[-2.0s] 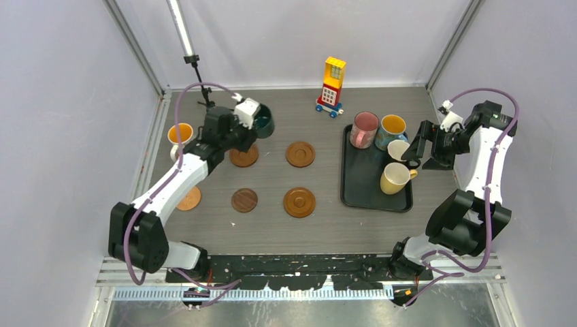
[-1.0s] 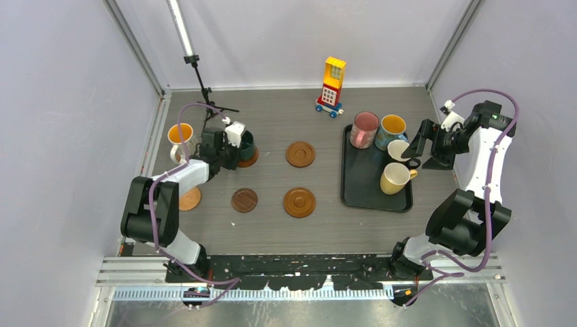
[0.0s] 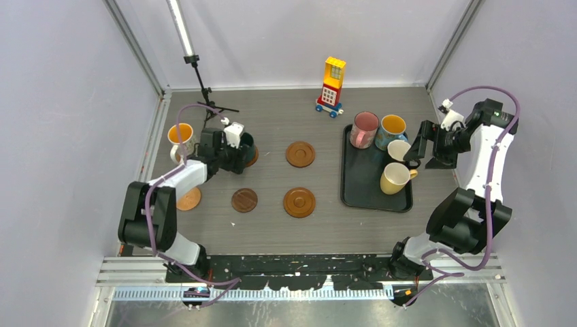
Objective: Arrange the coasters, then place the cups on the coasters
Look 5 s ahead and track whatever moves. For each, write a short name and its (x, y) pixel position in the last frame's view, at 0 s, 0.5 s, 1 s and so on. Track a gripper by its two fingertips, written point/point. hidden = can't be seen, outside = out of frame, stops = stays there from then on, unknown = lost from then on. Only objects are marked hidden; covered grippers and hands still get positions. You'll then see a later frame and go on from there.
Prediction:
pink mug: (364, 130) (364, 130) (364, 130) (364, 130) hidden hidden (364, 130) (365, 134) (364, 148) (365, 162) (363, 161)
robot's left gripper: (228, 157)/(245, 164) (229, 144)/(249, 159) (245, 158)/(262, 176) (326, 131)/(343, 149) (349, 142)/(363, 154) (349, 137)/(362, 148) (354, 131)/(366, 141) (357, 134)/(361, 136) (350, 155)/(353, 158) (351, 165)/(356, 170) (349, 170)/(354, 174)
robot's right gripper: (405, 159)/(425, 166) (422, 168)/(442, 167) (423, 167)/(440, 166) (412, 144)/(430, 146) (412, 143)/(432, 146) stops

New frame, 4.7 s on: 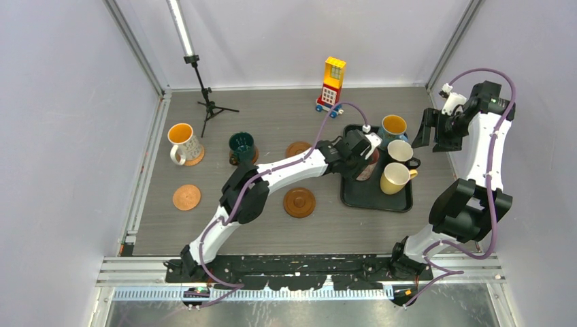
pink mug: (365, 163) (362, 160) (357, 156) (325, 150) (303, 146) stops
robot's left gripper: (347, 167)/(356, 175) (351, 167)/(355, 171) (341, 159)/(344, 162) (299, 147)/(303, 150) (292, 151)/(296, 154) (290, 154)/(293, 157) (289, 151)/(293, 154) (290, 153)/(294, 155) (290, 154)/(297, 159) (290, 155)/(301, 163) (285, 142)/(304, 159)
robot's right gripper: (414, 146)/(433, 150) (414, 146)/(433, 150) (412, 145)/(431, 149) (410, 146)/(428, 150) (409, 147)/(427, 151) (409, 147)/(427, 152) (409, 147)/(427, 152) (408, 147)/(426, 152) (408, 147)/(426, 152) (408, 147)/(426, 152) (420, 165)/(435, 159)

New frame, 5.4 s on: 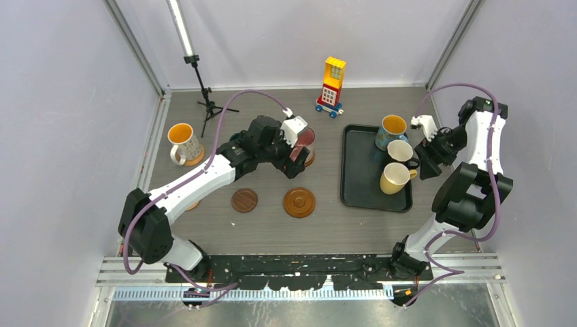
yellow mug: (395, 178) (395, 178) (395, 178) (395, 178) (393, 178) (388, 179) (381, 179) (375, 179) stops
robot's left gripper: (287, 149)/(305, 168) (286, 152)/(304, 171) (287, 153)/(305, 172) (287, 154)/(304, 172) (286, 157)/(303, 175) (286, 157)/(303, 175) (285, 159)/(304, 175) (286, 164)/(305, 177) (303, 167)/(321, 182) (344, 177)/(361, 194) (355, 178)/(370, 192)
robot's right gripper: (421, 178)/(431, 165) (411, 190)/(417, 176) (410, 186)/(416, 170) (412, 180)/(417, 164) (409, 185)/(414, 169) (403, 196)/(408, 181) (386, 201)/(395, 187) (372, 202)/(382, 188) (360, 195)/(371, 180) (401, 150)/(419, 144) (422, 144)/(441, 142)

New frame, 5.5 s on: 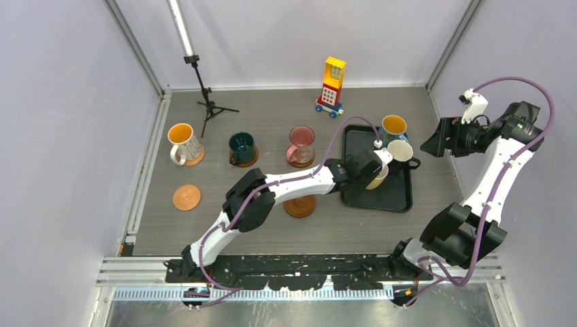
yellow mug: (375, 175) (355, 163) (300, 141) (210, 152) (195, 166) (181, 180) (179, 184) (179, 186) stops
robot's left gripper: (361, 181)/(363, 183) (346, 181)/(348, 183) (287, 148)/(289, 150) (203, 164)/(206, 166) (186, 187)/(190, 188) (175, 193)/(177, 193) (171, 197)/(174, 199) (172, 198)/(174, 200) (173, 200)/(176, 201) (169, 199)/(183, 208) (147, 182)/(167, 197)
robot's right gripper: (423, 147)/(442, 144) (421, 147)/(440, 145) (414, 148)/(432, 144) (392, 150)/(409, 145) (384, 150)/(401, 145) (382, 158)/(399, 154) (382, 158)/(399, 154) (382, 161)/(399, 156) stops

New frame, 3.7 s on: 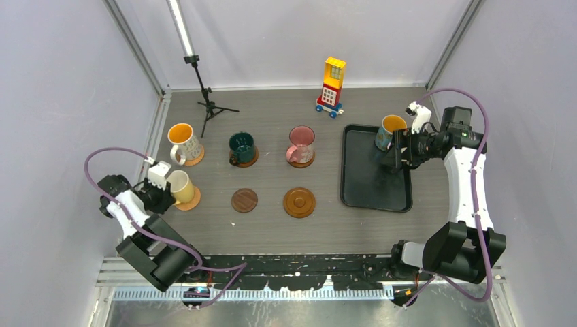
black mug with white interior: (399, 156) (399, 156) (399, 156) (399, 156) (399, 156) (399, 156) (396, 157) (383, 162) (370, 167) stops
robot's left gripper: (171, 198)/(174, 199) (171, 198)/(179, 203) (159, 196)/(179, 211) (164, 163)/(184, 178) (221, 135)/(240, 153) (232, 135)/(251, 153) (233, 135)/(251, 153) (235, 128)/(256, 144) (244, 135)/(264, 149) (254, 139)/(275, 155) (276, 151)/(297, 166)
robot's right gripper: (382, 161)/(399, 156) (382, 161)/(399, 157) (382, 162)/(399, 158) (386, 158)/(405, 155) (396, 154)/(417, 154) (414, 160)/(428, 150) (408, 170)/(416, 160) (405, 171)/(408, 169) (379, 178)/(382, 177) (366, 181)/(376, 178) (351, 192)/(363, 186)

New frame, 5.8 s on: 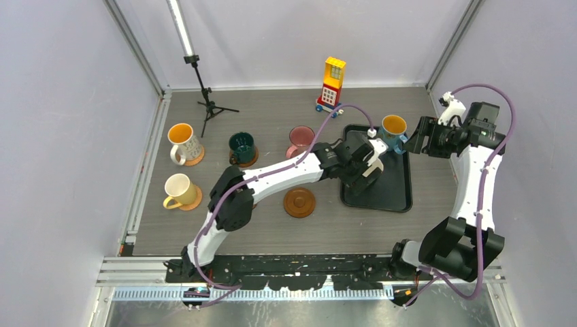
black mug with white interior: (369, 172) (370, 170) (339, 166) (295, 163) (251, 172) (240, 186) (243, 191) stops
robot's left gripper: (346, 168)/(362, 187) (352, 174)/(361, 183) (355, 176)/(358, 179) (314, 159)/(316, 162) (237, 182)/(240, 184) (227, 196)/(230, 198) (231, 198)/(234, 200) (225, 194)/(235, 205) (225, 203)/(232, 212) (221, 197)/(232, 213) (218, 170)/(234, 184)

